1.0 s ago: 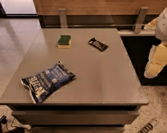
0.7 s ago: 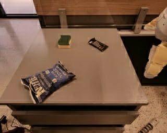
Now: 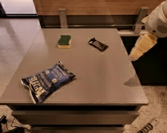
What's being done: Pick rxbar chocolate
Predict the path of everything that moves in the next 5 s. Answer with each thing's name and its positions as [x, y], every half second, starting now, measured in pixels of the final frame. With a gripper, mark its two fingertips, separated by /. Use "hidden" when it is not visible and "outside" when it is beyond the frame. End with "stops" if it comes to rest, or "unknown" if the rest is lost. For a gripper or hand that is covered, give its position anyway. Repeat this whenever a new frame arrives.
robot gripper: [132, 59]/[142, 21] [119, 53]/[135, 24] [105, 47]/[127, 27] [103, 47]/[123, 28] [100, 46]/[120, 29] [97, 46]/[116, 30] [95, 48]/[113, 33] [92, 49]/[110, 35] [90, 50]/[109, 36] [90, 48]/[108, 36] [92, 45]/[105, 37]

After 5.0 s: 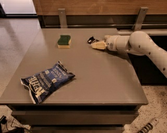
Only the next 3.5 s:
black chocolate rxbar: [97, 43] [99, 42] [99, 42] [99, 42] [99, 42] [100, 40] [101, 38] [102, 37]
robot gripper: [92, 45]/[105, 37] [94, 42]/[101, 38] [95, 42]/[100, 38] [95, 42]/[100, 38] [95, 42]/[100, 38] [96, 40]/[101, 36] [97, 38]/[102, 34] [98, 37]/[102, 32]

